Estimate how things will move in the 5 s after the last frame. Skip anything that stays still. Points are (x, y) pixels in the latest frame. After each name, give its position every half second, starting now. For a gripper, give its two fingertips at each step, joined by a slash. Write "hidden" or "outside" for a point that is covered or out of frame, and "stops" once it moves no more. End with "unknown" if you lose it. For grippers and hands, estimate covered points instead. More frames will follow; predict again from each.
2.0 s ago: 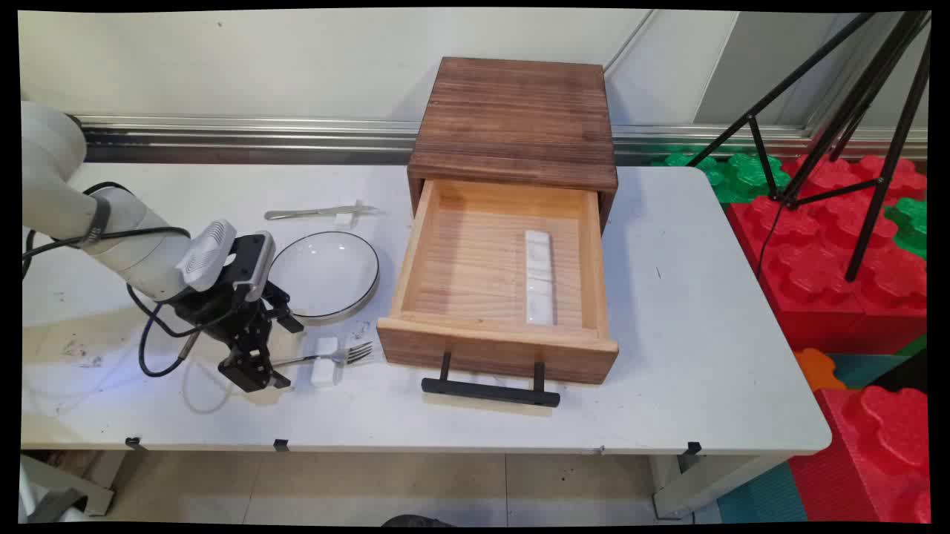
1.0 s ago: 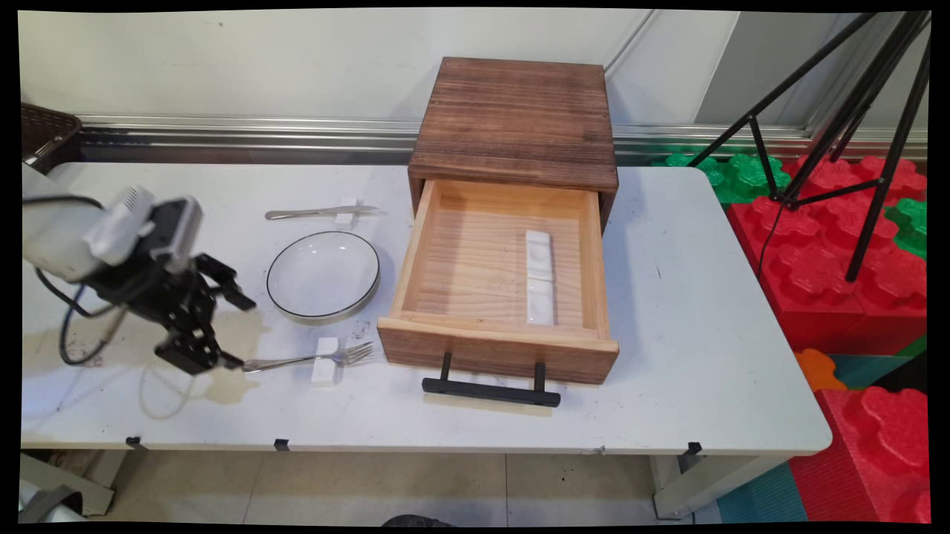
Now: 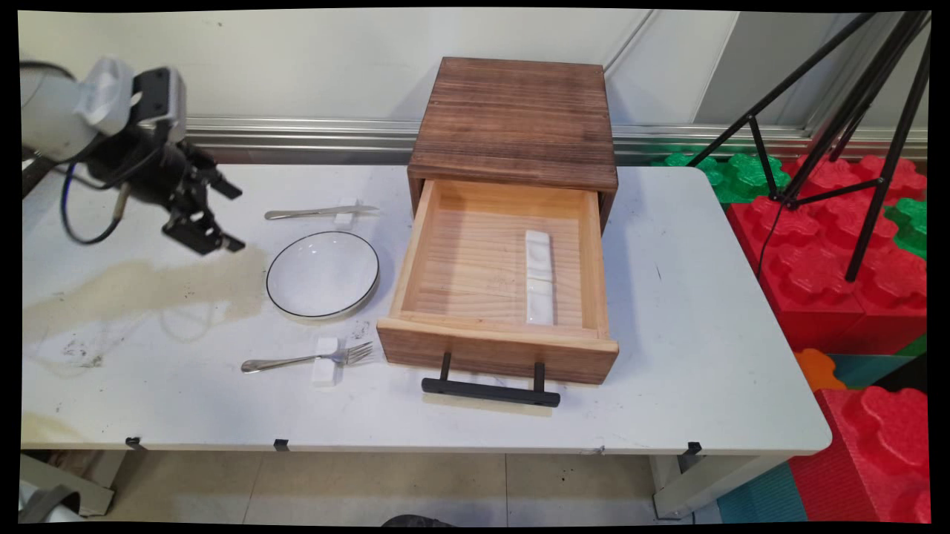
silver table knife: (324, 212) (324, 212) (324, 212) (324, 212) (324, 212) (324, 212) (324, 212) (323, 212) (319, 203) (310, 178) (300, 142)
black robot gripper: (243, 246)/(240, 193) (262, 207)/(254, 157) (280, 201)/(275, 155) (297, 204)/(298, 162) (310, 211)/(315, 172) (316, 218)/(321, 181) (319, 221)/(324, 190) (323, 216)/(326, 207) (320, 209)/(323, 200) (311, 185)/(314, 177) (304, 150)/(307, 142)

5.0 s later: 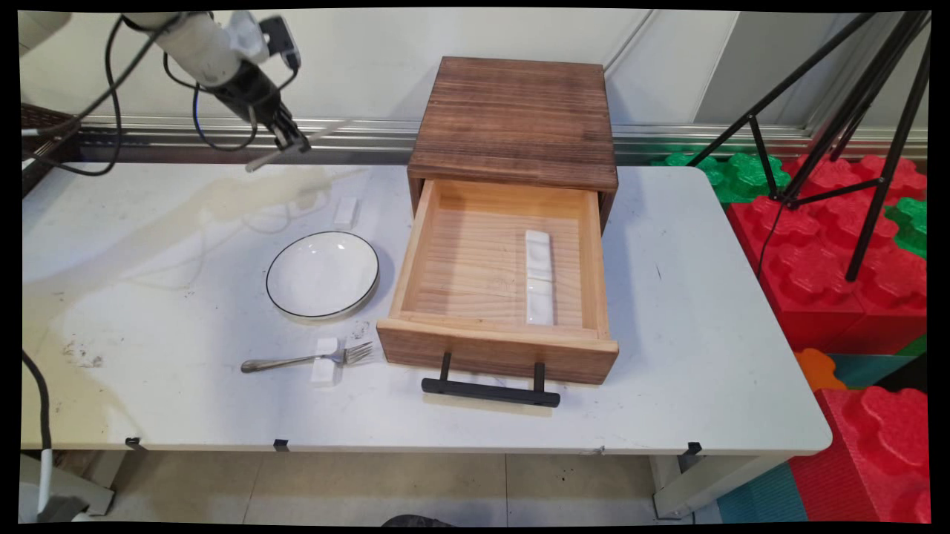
silver table knife: (300, 142) (311, 102) (353, 96) (400, 107) (451, 148) (497, 177) (518, 196) (518, 212) (518, 228) (516, 238) (512, 243)
black robot gripper: (304, 150)/(307, 142) (313, 112)/(316, 105) (354, 108)/(358, 100) (400, 121)/(404, 111) (450, 162)/(453, 151) (494, 190)/(496, 180) (514, 208)/(517, 197) (514, 223)/(517, 212) (515, 237)/(517, 227) (513, 247)/(515, 236) (510, 252)/(511, 242)

